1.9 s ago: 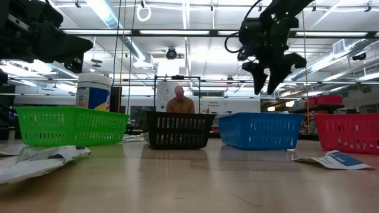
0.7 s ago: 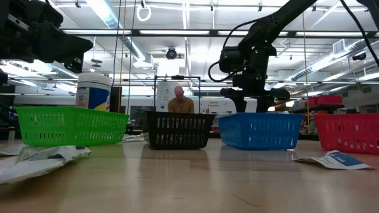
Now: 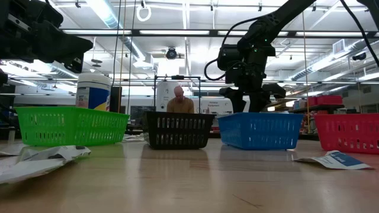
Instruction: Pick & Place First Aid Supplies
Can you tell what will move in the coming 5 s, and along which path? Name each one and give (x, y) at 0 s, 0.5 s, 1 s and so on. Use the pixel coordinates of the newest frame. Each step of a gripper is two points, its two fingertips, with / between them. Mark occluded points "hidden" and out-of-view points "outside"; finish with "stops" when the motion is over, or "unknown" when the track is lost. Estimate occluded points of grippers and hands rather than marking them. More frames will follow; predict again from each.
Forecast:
robot's right gripper: (248, 123)/(236, 122) (240, 121)/(239, 121) (241, 125)/(241, 125) (245, 134)/(245, 134) (247, 139)/(247, 139) (248, 136)/(248, 136) (245, 127)/(241, 126) (242, 126)/(238, 125) (249, 131)/(243, 130) (248, 135)/(242, 134) (249, 141)/(243, 140)

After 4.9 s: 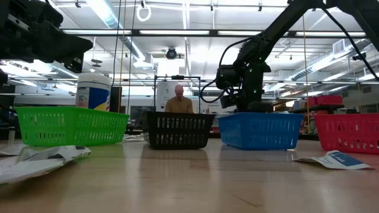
robot's right gripper: (249, 141)/(243, 140) (248, 141)/(243, 140) (248, 141)/(245, 141) (244, 123)/(241, 122) (240, 103)/(237, 104) (247, 99)/(241, 101) (255, 98)/(244, 102) (251, 101)/(243, 103) (251, 103)/(253, 104) (254, 106)/(261, 106) (254, 116)/(264, 116)

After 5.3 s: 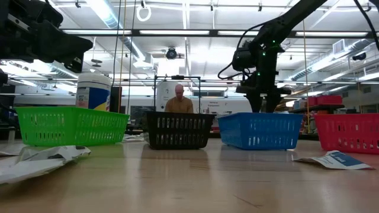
small grey-white packet: hidden hidden hidden hidden hidden hidden hidden hidden hidden (252, 108) (247, 95)
robot's right gripper: (255, 117)/(267, 117) (253, 121)/(270, 121) (254, 129)/(272, 129) (252, 133)/(270, 133) (256, 138)/(275, 138) (251, 138)/(270, 139) (256, 140)/(272, 141) (258, 141)/(270, 141) (255, 135)/(266, 136) (248, 119)/(258, 121) (242, 93)/(248, 96)

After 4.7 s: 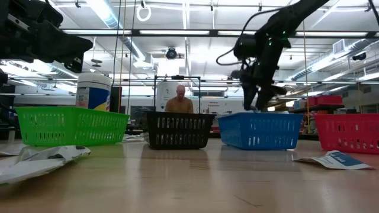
small grey-white packet: (252, 108) (243, 86) (238, 76) (239, 82) (239, 86) hidden hidden hidden hidden hidden hidden
robot's right gripper: (245, 108)/(253, 111) (241, 88)/(245, 92) (242, 77)/(239, 82) (246, 75)/(240, 81) (253, 100)/(247, 104) (254, 101)/(248, 105) (258, 99)/(250, 107) (236, 64)/(235, 76) (237, 76)/(245, 81) (247, 89)/(257, 90) (253, 101)/(267, 103)

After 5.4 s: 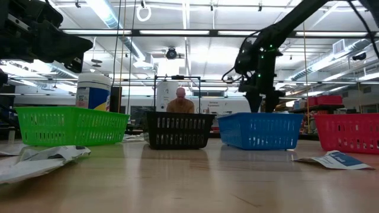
small white packet: hidden hidden hidden hidden hidden hidden hidden (240, 91) (236, 83) (238, 83) (247, 96)
robot's right gripper: (253, 117)/(266, 118) (255, 131)/(267, 130) (255, 137)/(267, 138) (256, 139)/(266, 139) (258, 139)/(265, 139) (254, 125)/(261, 125) (245, 98)/(250, 101) (236, 91)/(240, 94) (231, 82)/(231, 86) (240, 78)/(237, 83) (249, 95)/(244, 100)

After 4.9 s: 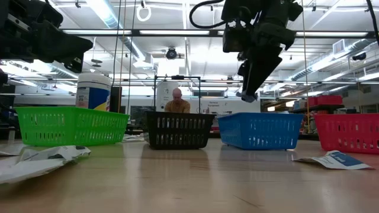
robot's right gripper: (248, 94)/(244, 99) (249, 94)/(243, 101) (231, 77)/(234, 87) (240, 90)/(251, 95) (250, 99)/(268, 101) (262, 106)/(281, 106) (269, 119)/(289, 119) (273, 130)/(294, 130) (277, 137)/(298, 137) (273, 137)/(294, 137) (271, 136)/(292, 135)

